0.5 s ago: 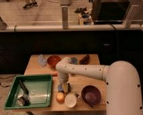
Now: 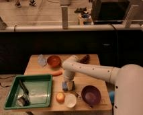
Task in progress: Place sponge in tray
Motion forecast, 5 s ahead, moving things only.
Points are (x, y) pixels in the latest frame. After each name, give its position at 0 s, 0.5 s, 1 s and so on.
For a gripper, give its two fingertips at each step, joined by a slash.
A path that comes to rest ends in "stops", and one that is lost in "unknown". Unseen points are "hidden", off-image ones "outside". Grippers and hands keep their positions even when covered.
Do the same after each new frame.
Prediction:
blue sponge: (68, 86) (61, 83) (54, 79) (48, 80) (42, 85) (39, 89) (39, 91) stops
robot's right gripper: (66, 84)/(65, 83) (66, 79)/(66, 78) (57, 76)/(56, 75) (42, 78)/(41, 77) (36, 85)/(35, 84) (40, 91)/(31, 86) (43, 93)/(30, 86) (43, 90)/(30, 84) (44, 83)/(31, 75) (45, 81)/(32, 73) (45, 81)/(32, 74)

